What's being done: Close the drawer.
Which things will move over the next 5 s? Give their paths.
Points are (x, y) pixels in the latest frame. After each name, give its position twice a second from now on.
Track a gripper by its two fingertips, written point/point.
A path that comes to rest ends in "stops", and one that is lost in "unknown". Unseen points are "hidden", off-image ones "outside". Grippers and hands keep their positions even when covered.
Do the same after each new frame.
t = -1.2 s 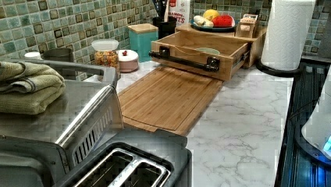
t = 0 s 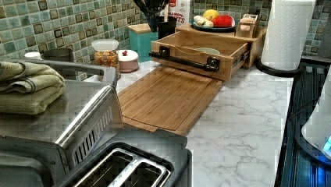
wooden drawer with black handle: (199, 55) (199, 55) (199, 55) (199, 55) (199, 55) (199, 55) (202, 54) (207, 51) (213, 47) (219, 43) (219, 43)
black robot gripper: (153, 32)/(156, 32) (154, 49)/(156, 48) (154, 65)/(157, 65) (157, 71)/(160, 71) (161, 71)/(163, 70) (170, 72)/(172, 71) (177, 69)/(180, 68) (184, 65)/(186, 64) (191, 60)/(194, 59) (199, 54)/(201, 54) (199, 54)/(201, 54)

